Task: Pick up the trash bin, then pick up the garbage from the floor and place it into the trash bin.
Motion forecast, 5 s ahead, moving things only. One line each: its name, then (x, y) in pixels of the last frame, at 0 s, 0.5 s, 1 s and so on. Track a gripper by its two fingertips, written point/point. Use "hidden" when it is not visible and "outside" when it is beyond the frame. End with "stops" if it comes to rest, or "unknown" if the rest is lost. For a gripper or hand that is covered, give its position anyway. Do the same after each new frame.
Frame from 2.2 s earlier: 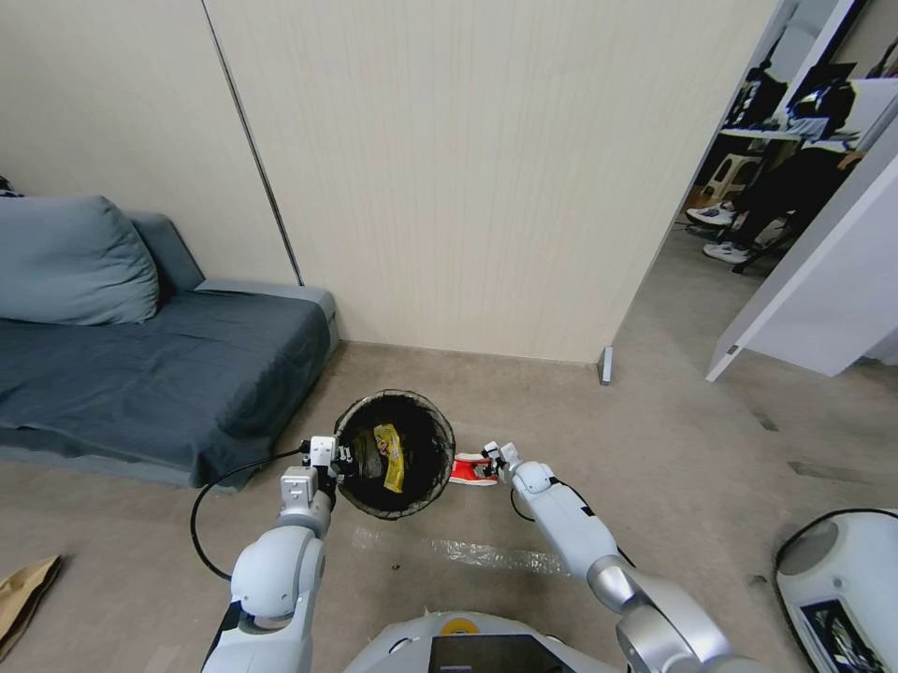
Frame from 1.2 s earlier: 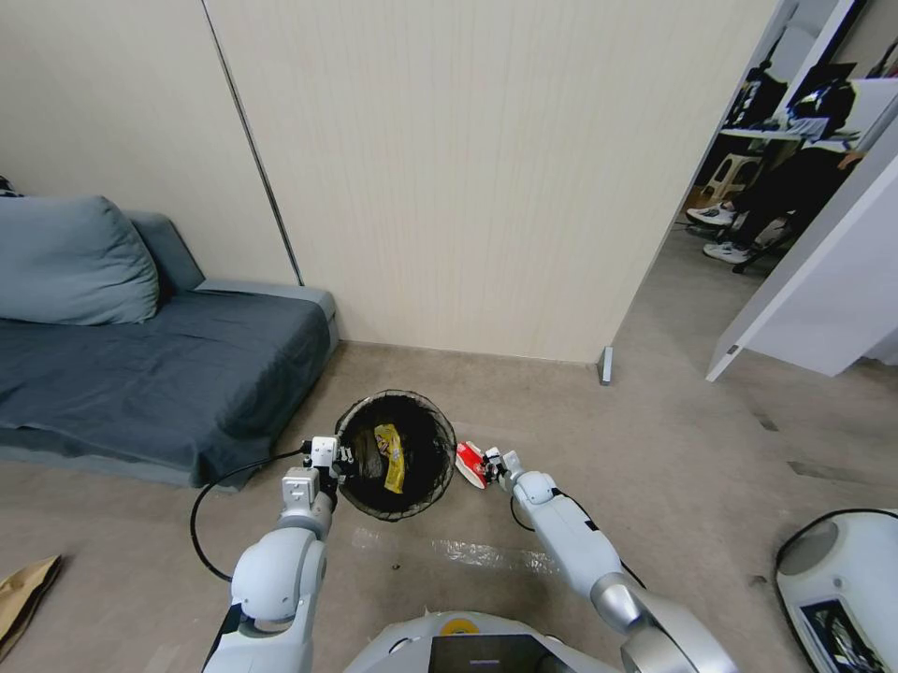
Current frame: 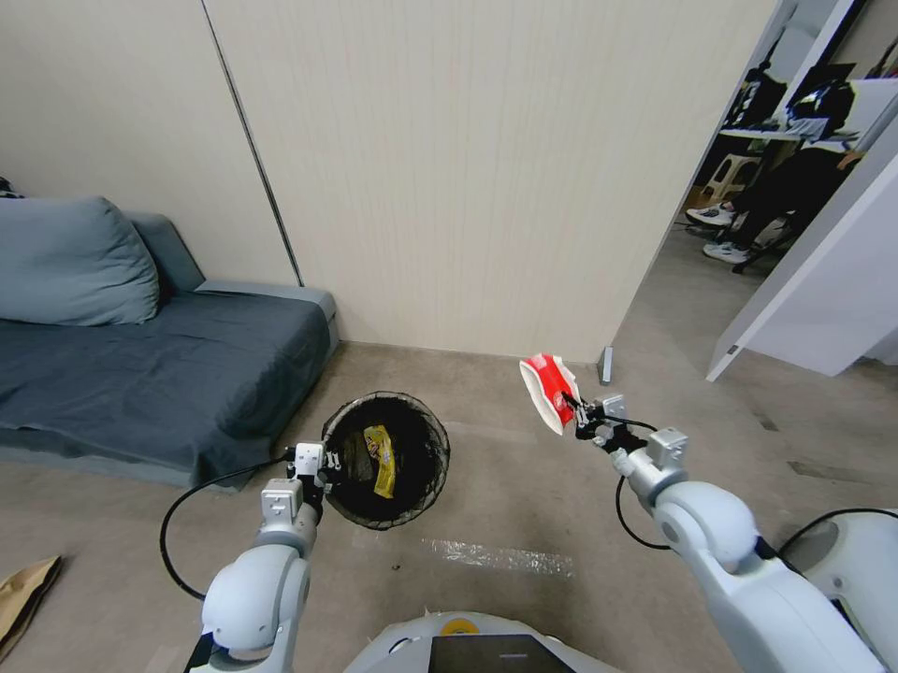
black mesh trash bin: (386, 460) (395, 460) (404, 461) (413, 461) (415, 461) (416, 461) (418, 461) (411, 461) (387, 459) stops
red and white paper bag: (551, 391) (507, 411) (464, 431) (420, 451) (416, 457) (415, 461) (415, 460) (413, 461) (390, 460) stops
robot's left gripper: (334, 438)/(335, 438) (346, 437)/(347, 437) (360, 437)/(361, 437) (363, 436)/(364, 436) (366, 436)/(367, 436) (366, 436)/(367, 436) (367, 435)/(368, 435) (361, 436)/(362, 436) (333, 436)/(334, 436) stops
robot's right gripper: (562, 393)/(562, 393) (510, 391)/(510, 391) (459, 427)/(458, 428) (439, 447)/(439, 448) (439, 452)/(437, 454) (454, 439)/(430, 458) (479, 421)/(434, 452) (522, 410)/(473, 432) (582, 406)/(526, 416) (618, 450)/(559, 455) (630, 460)/(569, 463)

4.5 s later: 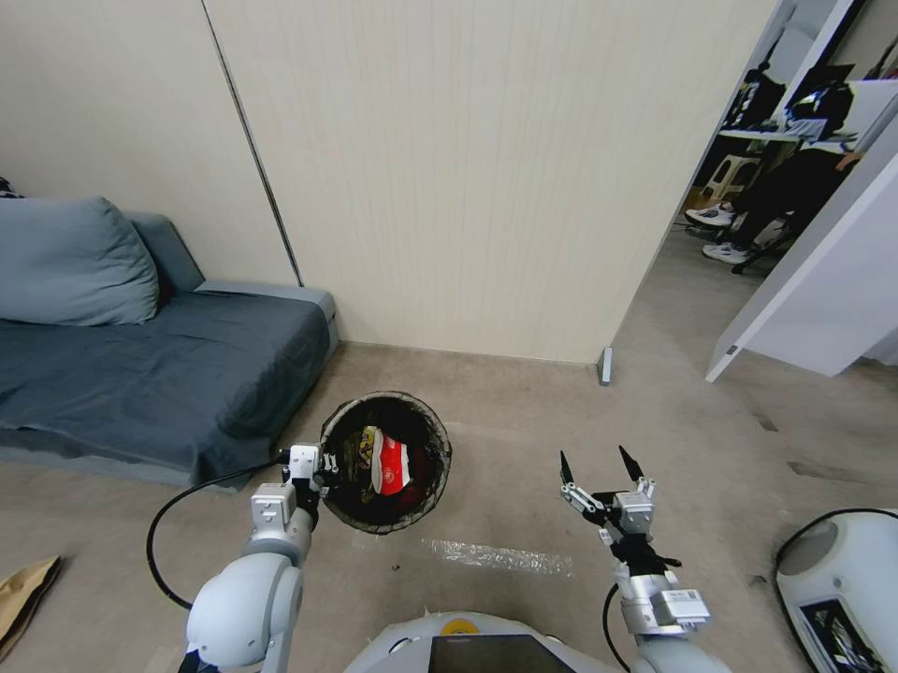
brown paper bag: (20, 603) (29, 595) (84, 547) (186, 470) (267, 425) (342, 394) (411, 378) (466, 377) (492, 379) (493, 379) (496, 388)
robot's right gripper: (618, 450)/(559, 455) (630, 460)/(569, 463) (634, 463)/(573, 464) stops

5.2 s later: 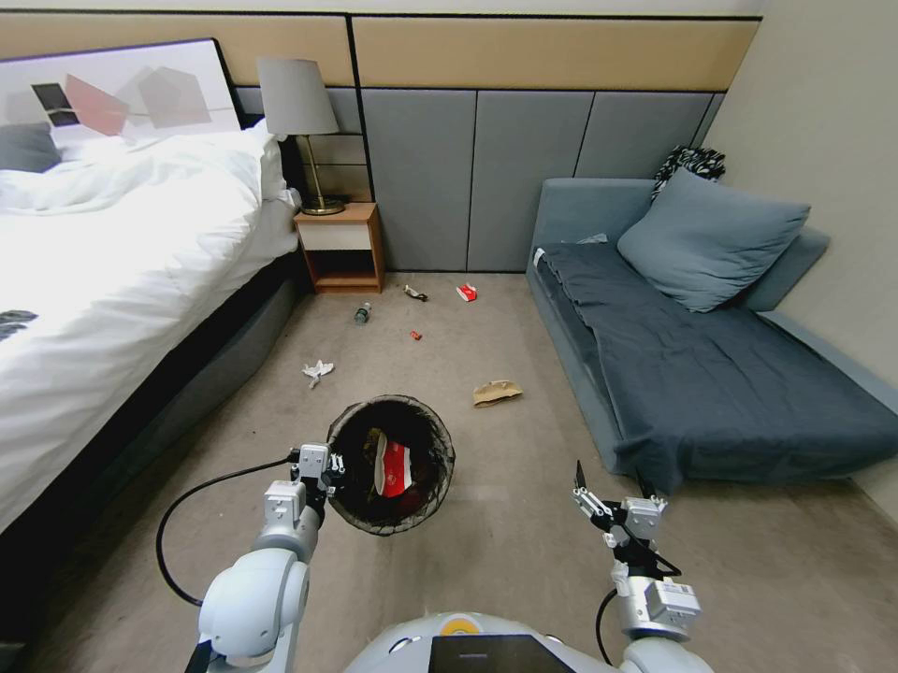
brown paper bag: (497, 393) (499, 406) (501, 420) (503, 432) (507, 449) (511, 466) (515, 485) (518, 504) (519, 512) stops
robot's right gripper: (635, 470)/(576, 464) (632, 471)/(574, 464) (632, 472)/(573, 465) (632, 472)/(573, 465) (632, 473)/(573, 466) (631, 472)/(573, 465) (630, 472)/(573, 465) (630, 473)/(573, 466) (605, 472)/(555, 465) (566, 487)/(528, 476) (542, 483)/(512, 463)

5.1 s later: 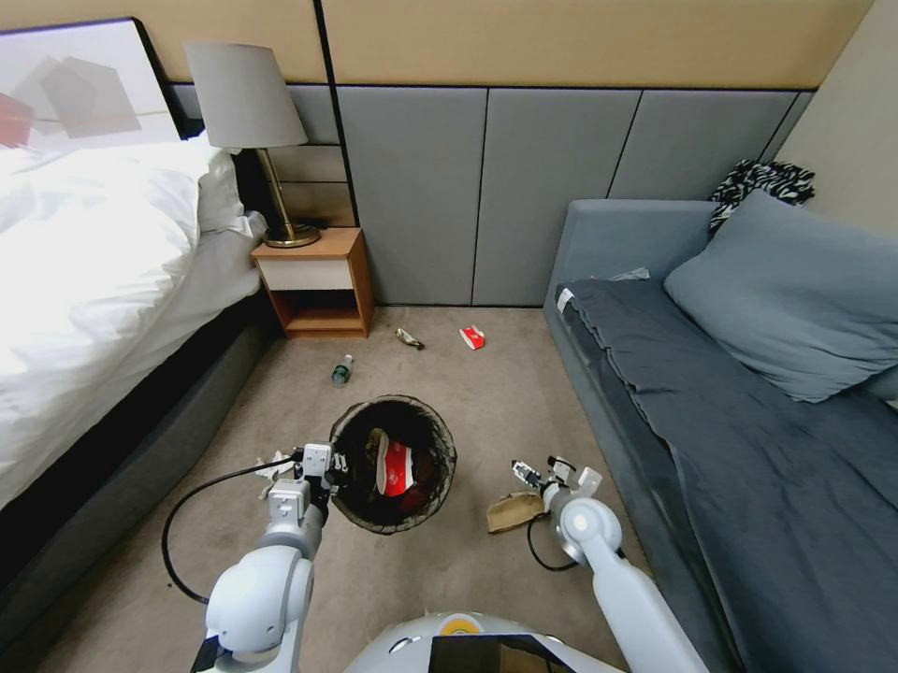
brown paper bag: (519, 512) (519, 512) (519, 512) (519, 512) (519, 512) (519, 512) (520, 512) (526, 499) (551, 446) (548, 402) (503, 394)
robot's right gripper: (541, 480)/(512, 460) (542, 484)/(514, 462) (551, 498)/(520, 474) (547, 509)/(517, 485) (536, 511)/(508, 487) (528, 513)/(507, 494) (520, 510)/(509, 500) (514, 504)/(514, 504) (517, 501)/(516, 501) (556, 408)/(555, 408) (516, 382)/(516, 382)

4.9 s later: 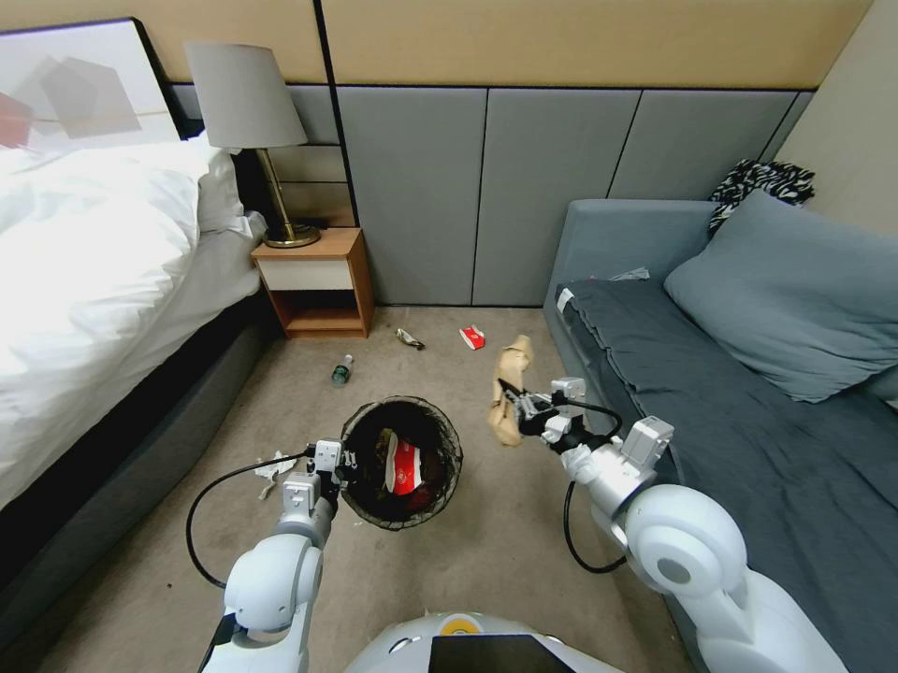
brown paper bag: (511, 391) (470, 407) (422, 429) (408, 444) (400, 444) (396, 459) (391, 459) (387, 459) stops
robot's right gripper: (529, 385)/(529, 385) (463, 397)/(463, 397) (410, 428)/(410, 429) (401, 438)/(401, 438) (407, 442)/(389, 451) (430, 437)/(389, 457) (484, 417)/(437, 437) (555, 381)/(500, 394) (614, 422)/(559, 424) (613, 438)/(558, 439) (601, 438)/(548, 439)

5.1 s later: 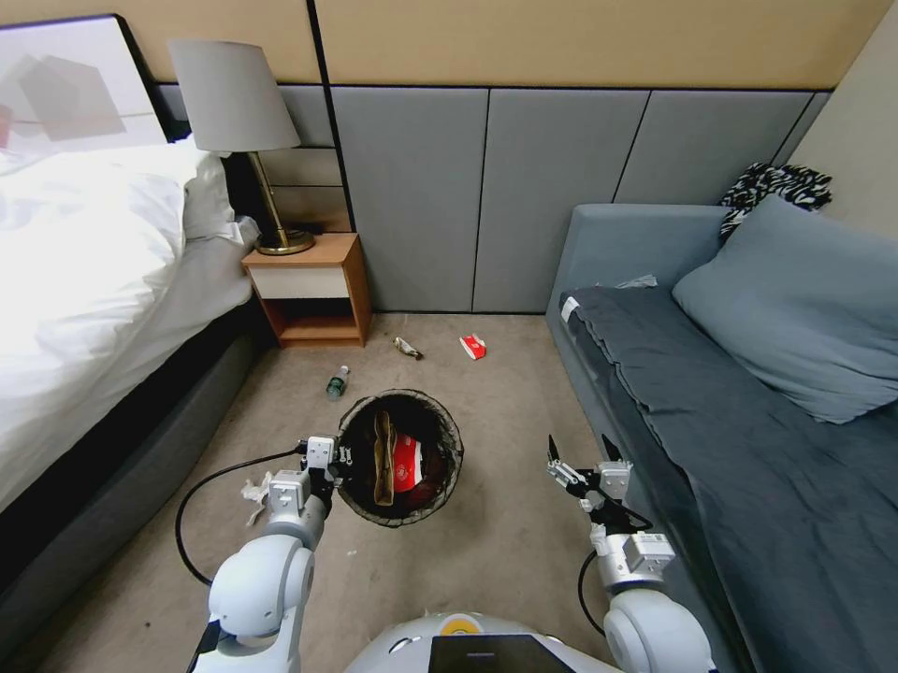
robot's right gripper: (602, 438)/(548, 439) (602, 444)/(549, 444) (604, 445)/(550, 444) (601, 445)/(548, 444) (599, 443)/(546, 442) (598, 443)/(546, 442) (597, 443)/(544, 443) (596, 439)/(544, 438) (593, 438)/(542, 437) (562, 422)/(518, 425) (524, 422)/(489, 424)

